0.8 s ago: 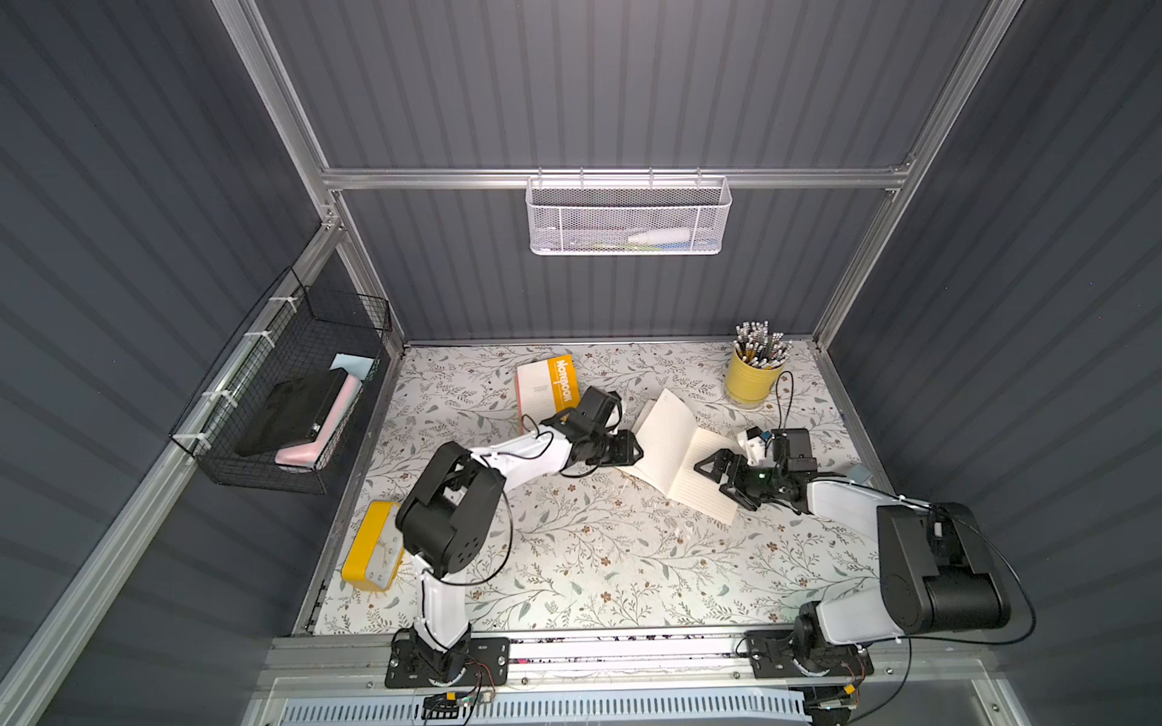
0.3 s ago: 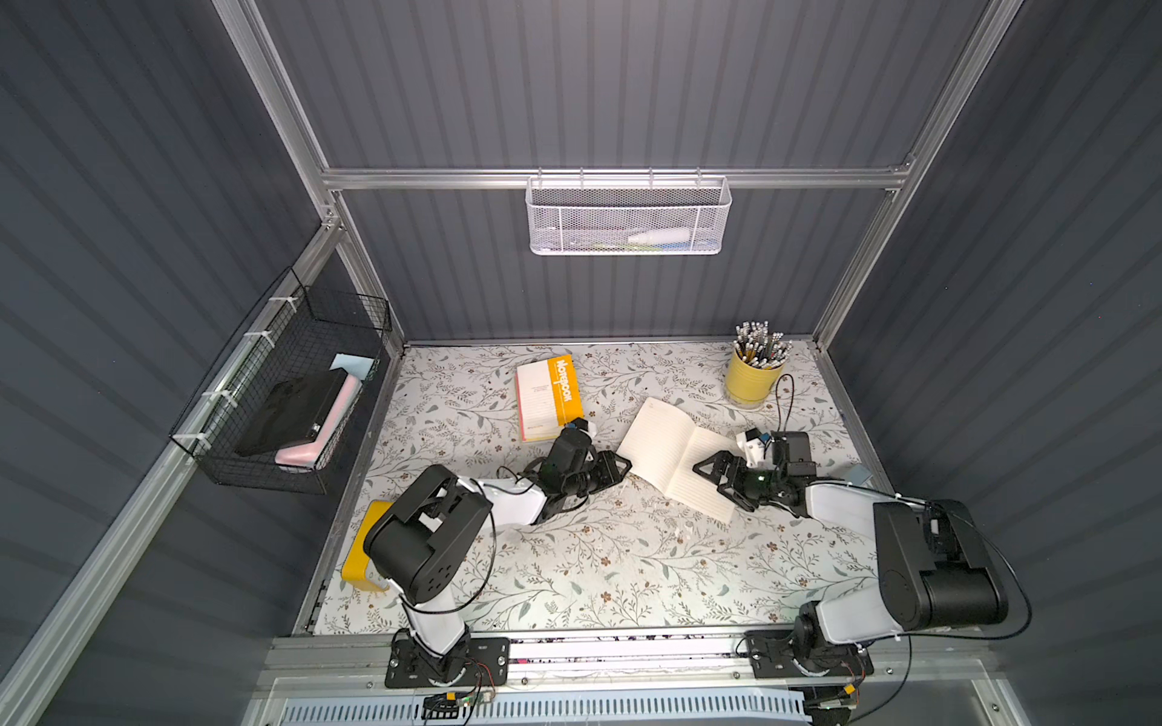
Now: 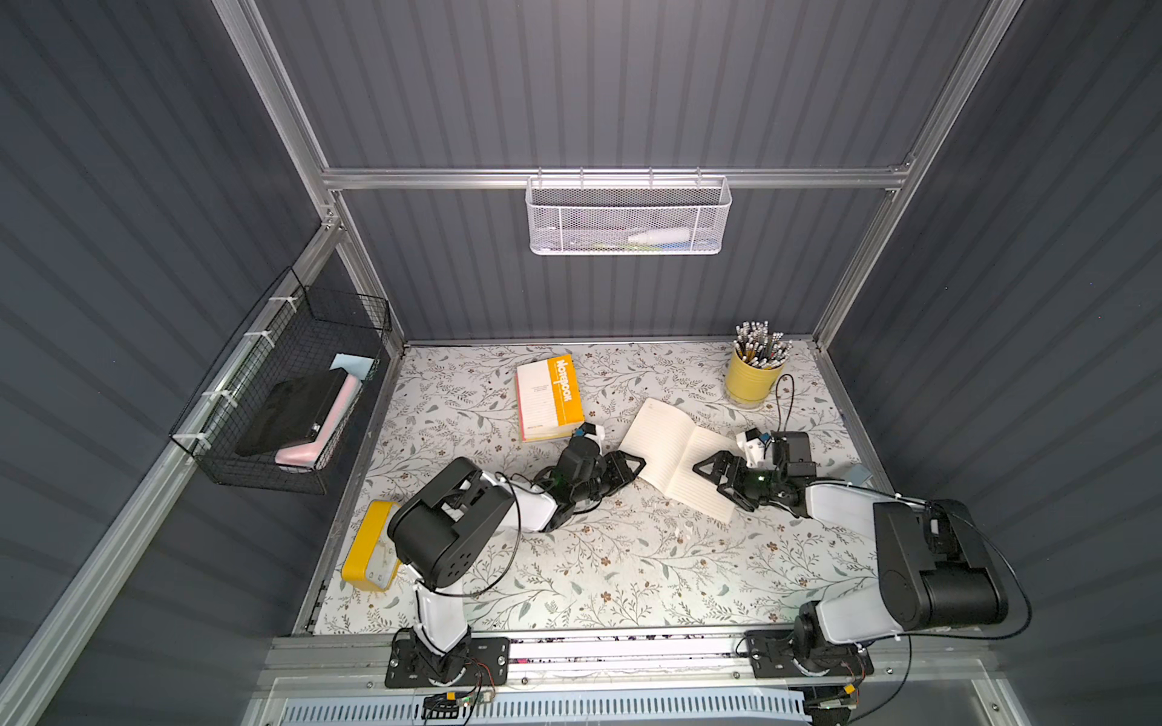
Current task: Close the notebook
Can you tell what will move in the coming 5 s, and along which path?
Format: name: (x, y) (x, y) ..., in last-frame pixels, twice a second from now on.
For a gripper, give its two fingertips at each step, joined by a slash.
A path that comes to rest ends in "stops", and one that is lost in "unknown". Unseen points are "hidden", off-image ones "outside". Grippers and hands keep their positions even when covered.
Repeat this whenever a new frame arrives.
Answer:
white and orange notebook: (683, 457) (683, 457) (683, 457) (681, 457) (679, 457) (677, 456) (650, 447) (616, 444) (630, 456) stops
robot's left gripper: (633, 471)/(645, 463) (643, 473)/(653, 463) (642, 481)/(652, 470) (642, 484)/(652, 473) (639, 478)/(644, 470) (640, 465)/(640, 465) (623, 449)/(624, 449) (579, 444)/(580, 444) (603, 468)/(605, 470) (628, 494)/(637, 503) (636, 504)/(644, 513)
robot's right gripper: (693, 469)/(717, 490) (693, 469)/(716, 489) (693, 469)/(716, 489) (692, 468)/(715, 488) (692, 468)/(715, 488) (691, 468)/(713, 487) (689, 470)/(712, 491) (690, 466)/(712, 487) (668, 438)/(690, 455) (656, 418)/(678, 434) (626, 425)/(649, 441)

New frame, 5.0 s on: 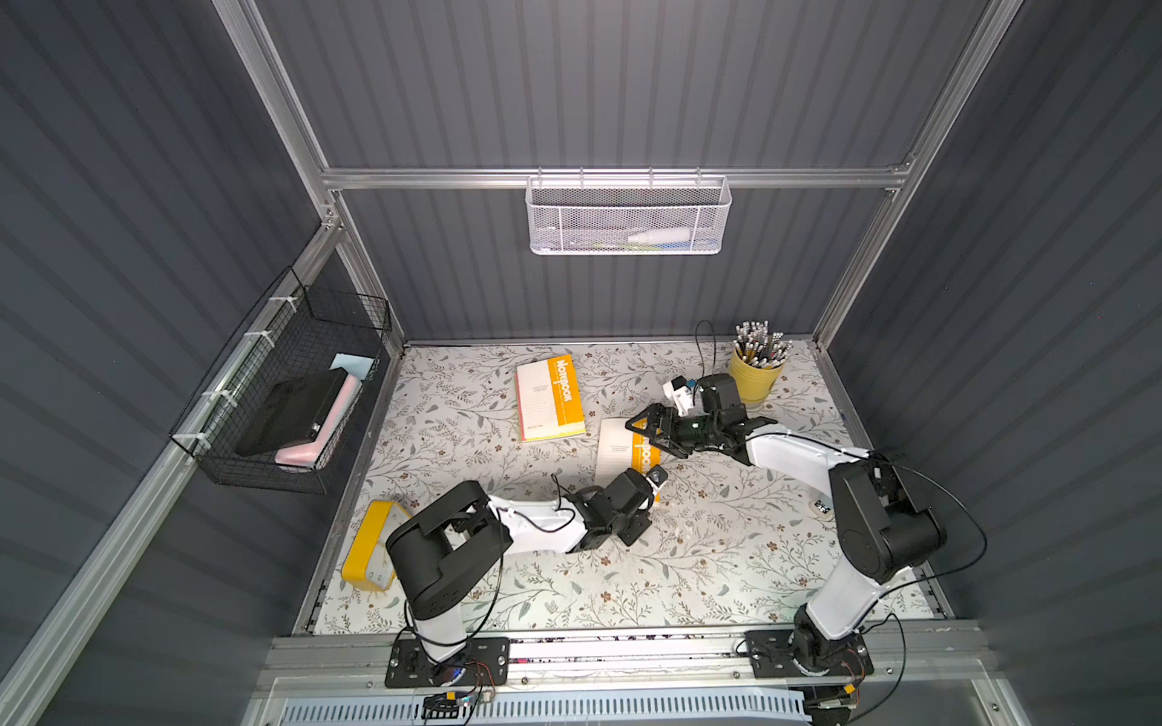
white and orange notebook: (628, 461) (628, 461) (628, 461) (628, 461) (628, 461) (625, 443) (590, 374) (560, 374) (550, 383) (551, 392) (552, 397)
robot's left gripper: (636, 504)/(644, 513) (638, 507)/(648, 519) (590, 476)/(600, 478) (594, 466)/(603, 465) (604, 466)/(608, 464) (609, 447)/(610, 447) (563, 372)/(563, 372) (532, 377)/(532, 377) (528, 387)/(529, 387) (529, 397)/(529, 397) (526, 403)/(530, 398)
robot's right gripper: (626, 425)/(649, 441) (623, 439)/(647, 456) (627, 453)/(652, 470) (627, 454)/(652, 470) (627, 454)/(652, 470) (631, 449)/(657, 465) (656, 436)/(683, 452) (658, 446)/(686, 462) stops

